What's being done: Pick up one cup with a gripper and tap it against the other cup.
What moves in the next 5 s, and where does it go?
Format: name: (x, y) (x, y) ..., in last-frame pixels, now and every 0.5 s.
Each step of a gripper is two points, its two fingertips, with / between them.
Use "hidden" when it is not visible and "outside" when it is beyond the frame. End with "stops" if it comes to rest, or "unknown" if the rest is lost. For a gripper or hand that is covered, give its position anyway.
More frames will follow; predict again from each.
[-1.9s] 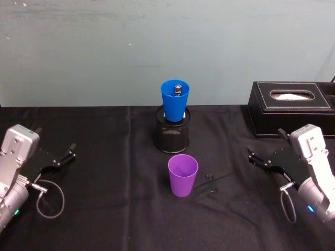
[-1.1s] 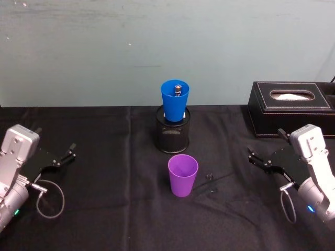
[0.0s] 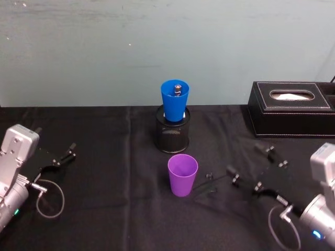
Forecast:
purple plastic cup: (183, 175) (183, 175) (182, 174) (182, 174) (181, 174) (181, 174) (181, 174) (180, 171) (180, 150) (180, 133) (181, 129)
robot's right gripper: (229, 170)/(254, 148) (195, 194)/(216, 169) (179, 185)/(201, 162) (173, 177)/(195, 157) (167, 177)/(189, 157) (165, 177)/(187, 156) (166, 175)/(185, 158) (167, 173)/(184, 158) (165, 147)/(183, 132) (165, 128)/(183, 112) (165, 127)/(184, 111)

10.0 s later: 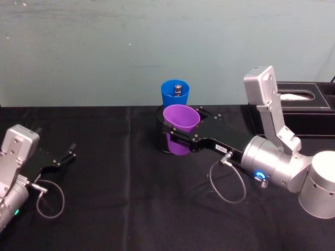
purple plastic cup: (181, 129) (181, 129) (181, 129) (181, 129) (181, 129) (181, 129) (181, 129) (179, 127) (178, 122) (179, 115) (181, 106)
robot's right gripper: (166, 126)/(184, 111) (166, 126)/(184, 111) (166, 126)/(184, 111) (166, 126)/(184, 111) (166, 126)/(184, 111) (166, 126)/(184, 111) (166, 126)/(184, 111) (163, 124)/(181, 110) (163, 118)/(181, 107) (165, 111)/(183, 99) (167, 101)/(186, 90)

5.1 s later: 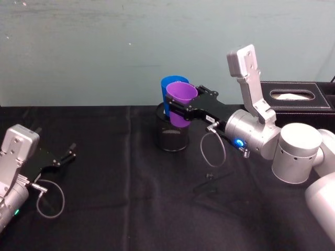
purple plastic cup: (181, 104) (180, 100) stops
robot's right gripper: (167, 99)/(186, 89) (165, 94)/(184, 85) stops

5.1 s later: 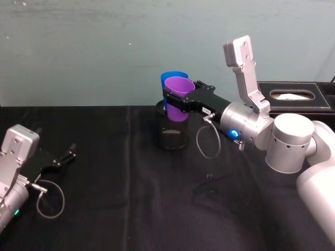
purple plastic cup: (179, 98) (179, 98) (179, 98) (179, 98) (178, 99) (175, 113) (182, 152) (188, 178) (186, 185) stops
blue plastic cup: (174, 92) (174, 92) (174, 92) (174, 92) (174, 93) (175, 99) stops
robot's right gripper: (165, 92)/(184, 83) (165, 92)/(184, 83) (165, 92)/(184, 83) (165, 92)/(184, 83) (165, 92)/(184, 83) (161, 108)/(180, 97) (167, 150)/(186, 136) (175, 175)/(193, 161) (172, 184)/(191, 170) (172, 185)/(190, 171) (169, 184)/(194, 164)

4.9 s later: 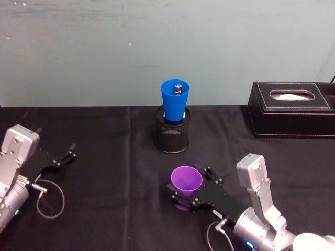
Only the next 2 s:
robot's right gripper: (169, 188)/(194, 168) (184, 156)/(212, 139) (226, 151)/(257, 144) (229, 156)/(260, 150) (228, 155)/(259, 150)

